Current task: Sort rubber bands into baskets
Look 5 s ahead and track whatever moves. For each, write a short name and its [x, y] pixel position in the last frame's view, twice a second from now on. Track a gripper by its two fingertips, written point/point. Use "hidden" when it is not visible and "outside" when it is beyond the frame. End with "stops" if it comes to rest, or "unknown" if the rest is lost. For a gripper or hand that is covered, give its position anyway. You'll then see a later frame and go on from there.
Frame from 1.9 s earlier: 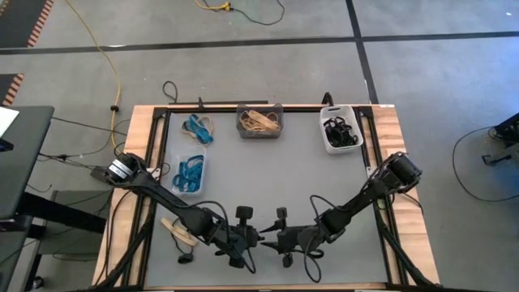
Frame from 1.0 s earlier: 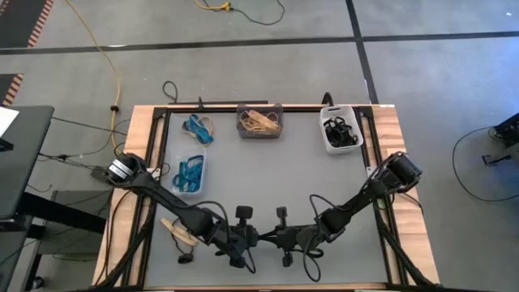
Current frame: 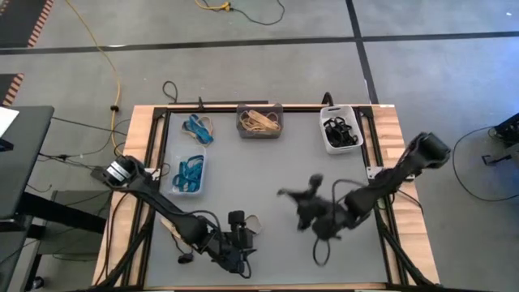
black rubber band: [281, 194] [318, 148] hidden hidden hidden hidden hidden [340, 131] stops
robot's left gripper: [256, 235]/[256, 249] [253, 237]/[255, 252] [253, 236]/[255, 251] [253, 236]/[255, 251] [253, 236]/[255, 251] [243, 228]/[246, 241] [237, 216]/[242, 228] [236, 219]/[238, 225] [245, 223]/[245, 223] [249, 225]/[249, 225] [250, 226]/[250, 226]
robot's right gripper: [286, 194]/[287, 193] [336, 135]/[336, 134] [341, 130]/[342, 129] [341, 131]/[346, 127] [336, 129]/[345, 123] [323, 146]/[330, 137] [307, 177]/[311, 166] [289, 202]/[290, 190] [270, 219]/[269, 206] [260, 228]/[258, 215] [261, 229]/[259, 217]

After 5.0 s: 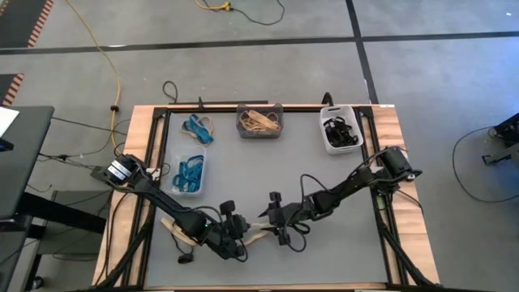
tan rubber band: [256, 233] [257, 232] [258, 231] [259, 229] [263, 209] [266, 176] [269, 138] [265, 115] [257, 113] [256, 117] [257, 119]
robot's left gripper: [250, 226]/[250, 226] [253, 226]/[253, 226] [254, 226]/[254, 226] [253, 222]/[254, 228] [250, 198]/[252, 206] [259, 188]/[260, 195] [265, 182]/[266, 190] [263, 191]/[263, 198] [254, 204]/[251, 211] [251, 209]/[247, 216] [249, 210]/[246, 217]
robot's right gripper: [261, 229]/[259, 217] [261, 226]/[260, 220] [261, 223]/[261, 223] [264, 221]/[264, 221] [260, 203]/[260, 202] [264, 165]/[264, 165] [272, 126]/[272, 126] [264, 105]/[264, 104] [261, 103]/[261, 102] [262, 112]/[263, 110] [261, 117]/[266, 108]

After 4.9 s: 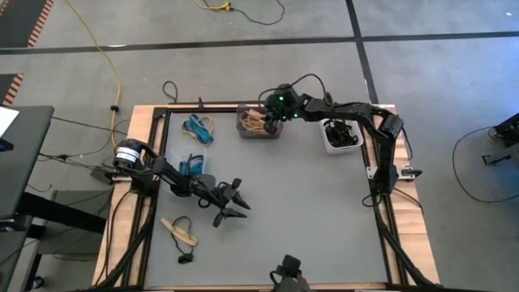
clear basket of blue rubber bands: [189, 171] [189, 172] [189, 172] [186, 175] [189, 183] [190, 185] [190, 186] [189, 186] [185, 186] stops
robot's left gripper: [250, 210]/[247, 217] [230, 205]/[229, 212] [204, 203]/[203, 210] [193, 218]/[193, 225] [189, 220]/[189, 226] [196, 215]/[196, 222] [189, 225]/[189, 232] [188, 230]/[187, 237] [187, 236]/[186, 242] [191, 238]/[189, 245] [195, 245]/[193, 251]
robot's right gripper: [261, 118]/[265, 110] [258, 121]/[262, 110] [249, 157]/[248, 144] [258, 182]/[254, 168] [263, 194]/[258, 180] [262, 195]/[258, 181] [249, 206]/[244, 193] [225, 203]/[221, 190] [211, 193]/[208, 182] [210, 197]/[207, 185] [225, 208]/[221, 197]

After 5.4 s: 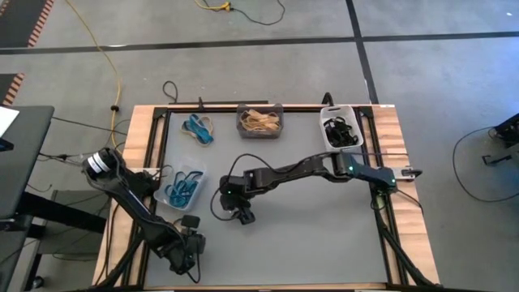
tan rubber band: hidden hidden hidden hidden [182, 231] hidden hidden [200, 230] [198, 237] hidden hidden
black rubber band: [182, 236] [182, 236] [182, 236] hidden hidden hidden hidden [195, 234] stops
robot's left gripper: [197, 241]/[196, 248] [197, 240]/[196, 247] [195, 239]/[194, 245] [196, 239]/[196, 239] [205, 238]/[205, 238] [207, 232]/[207, 232] [200, 222]/[200, 222] [204, 219]/[204, 219] [198, 226]/[198, 226] [196, 231]/[196, 231] [198, 230]/[198, 230]
robot's right gripper: [232, 217]/[227, 206] [235, 224]/[230, 213] [241, 227]/[237, 215] [240, 227]/[237, 215] [226, 228]/[225, 216] [223, 228]/[221, 215] [222, 228]/[221, 215] [221, 227]/[219, 215] [216, 231]/[212, 218] [214, 236]/[209, 224] [212, 258]/[203, 246]

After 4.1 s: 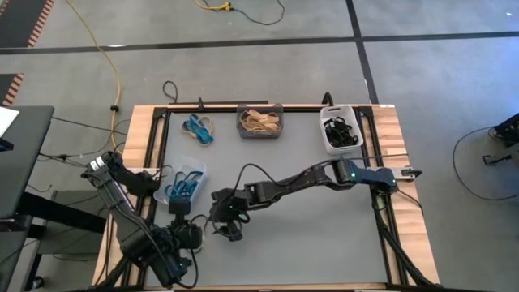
tan rubber band: [198, 238] hidden hidden hidden hidden hidden hidden hidden [262, 119] stops
robot's left gripper: [196, 227]/[196, 227] [197, 233]/[197, 233] [200, 231]/[200, 231] [200, 231]/[200, 231] [207, 206]/[207, 206] [219, 178]/[219, 178] [235, 145]/[235, 145] [252, 101]/[252, 101] [262, 104]/[262, 104] [260, 112]/[262, 118] [243, 127]/[245, 138]
robot's right gripper: [214, 234]/[209, 221] [213, 238]/[207, 225] [210, 258]/[201, 246] [212, 251]/[204, 239] [223, 238]/[218, 224] [258, 229]/[253, 214] [287, 217]/[285, 199] [305, 222]/[304, 204] [311, 227]/[311, 208] [316, 231]/[316, 212] [315, 230]/[315, 212]

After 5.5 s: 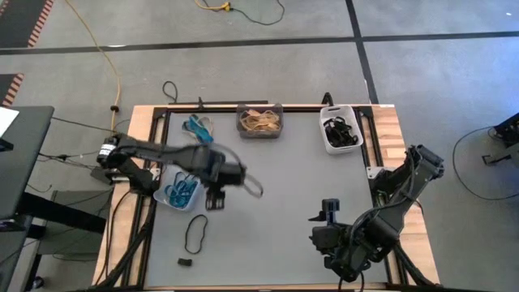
black rubber band: [195, 234] hidden hidden hidden hidden hidden [228, 235] [236, 233] [239, 232] [239, 231] hidden
robot's left gripper: [219, 182]/[220, 194] [214, 205]/[215, 218] [205, 220]/[208, 232] [204, 221]/[209, 231] [207, 224]/[207, 226] [211, 232]/[211, 232] [224, 236]/[224, 236] [235, 232]/[235, 232] [236, 231]/[236, 231] [236, 232]/[236, 232] [237, 226]/[236, 234]
robot's right gripper: [310, 235]/[310, 218] [308, 237]/[308, 220] [307, 238]/[306, 221] [307, 238]/[306, 221] [306, 239]/[305, 221] [306, 239]/[305, 221] [296, 246]/[294, 230] [264, 249]/[262, 235] [247, 232]/[247, 217] [242, 222]/[242, 217] [253, 212]/[253, 211]

